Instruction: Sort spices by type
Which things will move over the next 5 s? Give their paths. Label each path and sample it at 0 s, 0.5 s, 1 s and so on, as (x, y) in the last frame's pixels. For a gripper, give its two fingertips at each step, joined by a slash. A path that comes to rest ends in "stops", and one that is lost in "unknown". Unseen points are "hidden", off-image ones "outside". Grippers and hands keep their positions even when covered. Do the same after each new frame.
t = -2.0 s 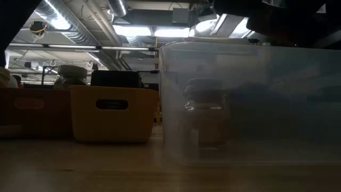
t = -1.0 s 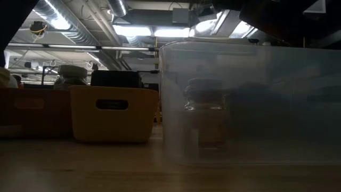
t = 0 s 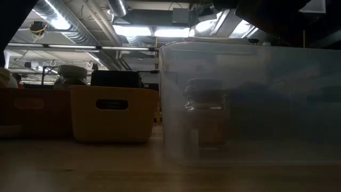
robot's left gripper: (256, 14)/(258, 6) (255, 15)/(256, 8) (253, 20)/(254, 13) (247, 28)/(248, 22) (252, 23)/(256, 17) (256, 16)/(262, 9) (262, 8)/outside (264, 6)/outside outside outside outside
robot's right gripper: (265, 19)/(259, 26) (268, 19)/(261, 28) (269, 9)/(257, 26) outside/(272, 9) (310, 7)/(294, 22) (305, 15)/(291, 24) (309, 19)/(294, 30) (321, 10)/(299, 27) (306, 5)/(291, 21) (300, 5)/(288, 18) outside

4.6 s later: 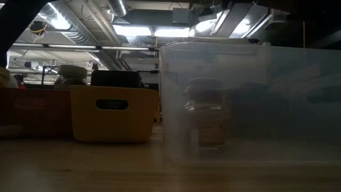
robot's left gripper: outside outside outside outside outside outside (215, 35)/(220, 28) (219, 57)/(224, 51) (211, 68)/(217, 64) (199, 79)/(206, 77) (197, 82)/(203, 81)
robot's right gripper: (300, 4)/(288, 17) outside outside outside outside outside outside (261, 31)/(266, 36) (224, 66)/(228, 71) (219, 84)/(224, 88) (216, 92)/(221, 95)

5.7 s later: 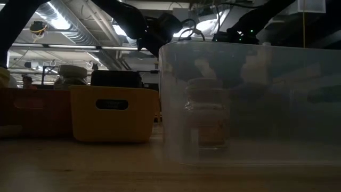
robot's left gripper: (197, 82)/(203, 80) (198, 82)/(204, 80) (197, 82)/(203, 80) (195, 71)/(200, 69) (173, 84)/(180, 78) (163, 98)/(175, 94) (165, 110)/(180, 105) (160, 108)/(177, 105) (164, 106)/(184, 102) (163, 115)/(184, 111) (163, 118)/(184, 116)
robot's right gripper: (215, 94)/(220, 97) (212, 100)/(217, 104) (209, 96)/(215, 100) (218, 79)/(223, 83) (220, 56)/(224, 61) stops

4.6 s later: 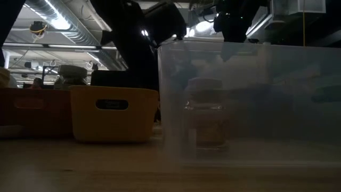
dark spice bottle: hidden hidden hidden hidden (178, 71) (182, 66) (188, 62) (187, 61) (184, 60) hidden hidden
robot's left gripper: (164, 118)/(185, 114) (163, 119)/(183, 116) (166, 118)/(180, 117) (164, 94)/(176, 90) (168, 70)/(177, 60) (172, 66)/(180, 53) (175, 61)/(182, 47) (176, 60)/(182, 46) (174, 62)/(181, 47) (157, 73)/(161, 62) (125, 86)/(123, 77)
robot's right gripper: (221, 57)/(224, 61) (221, 57)/(224, 61) (221, 57)/(224, 61) (221, 45)/(218, 54) (213, 36)/(205, 44) (188, 48)/(184, 45) (190, 54)/(188, 50) (191, 52)/(190, 49) (198, 45)/(197, 47) (206, 47)/(203, 51) (208, 48)/(205, 51)

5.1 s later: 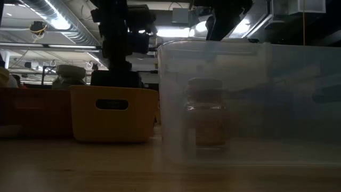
dark spice bottle: hidden hidden hidden hidden hidden hidden (180, 63) (187, 53) (189, 51) (189, 50) (191, 50)
robot's left gripper: (125, 88)/(123, 80) (118, 100)/(110, 94) (116, 112)/(108, 109) (120, 118)/(112, 117) (121, 117)/(117, 115) (151, 88)/(155, 79) (165, 71)/(169, 58) (171, 57)/(174, 43) (171, 57)/(174, 43) (172, 55)/(175, 40) (175, 54)/(178, 38)
robot's right gripper: (208, 48)/(205, 51) (208, 48)/(205, 51) (208, 48)/(205, 51) (208, 48)/(205, 51) (214, 50)/(210, 53) (230, 40)/(223, 44) (208, 29)/(204, 34) (201, 40)/(194, 41) (192, 42)/(185, 41) (190, 56)/(182, 53) (189, 56)/(184, 55)

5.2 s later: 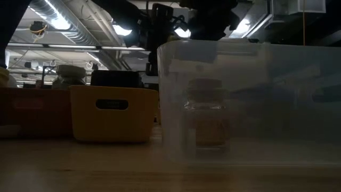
dark spice bottle: (192, 50) (197, 52) (223, 38) (251, 35) (255, 41) (243, 45) (241, 49) (252, 48) (258, 57) (253, 78) (250, 94)
robot's left gripper: (177, 55)/(179, 38) (175, 58)/(177, 44) (174, 50)/(173, 37) (178, 52)/(177, 40) (204, 45)/(210, 40) (218, 58)/(224, 53) (224, 52)/(230, 45) (221, 55)/(226, 50) (218, 60)/(223, 55) (217, 64)/(223, 59) (217, 64)/(222, 59)
robot's right gripper: (191, 57)/(187, 56) (196, 59)/(193, 58) (222, 41)/(220, 41) (251, 34)/(259, 33) (241, 55)/(250, 58) (227, 45)/(234, 51) (223, 58)/(230, 62) (230, 55)/(238, 59) (246, 71)/(256, 72) (245, 93)/(256, 92) (240, 107)/(251, 107)

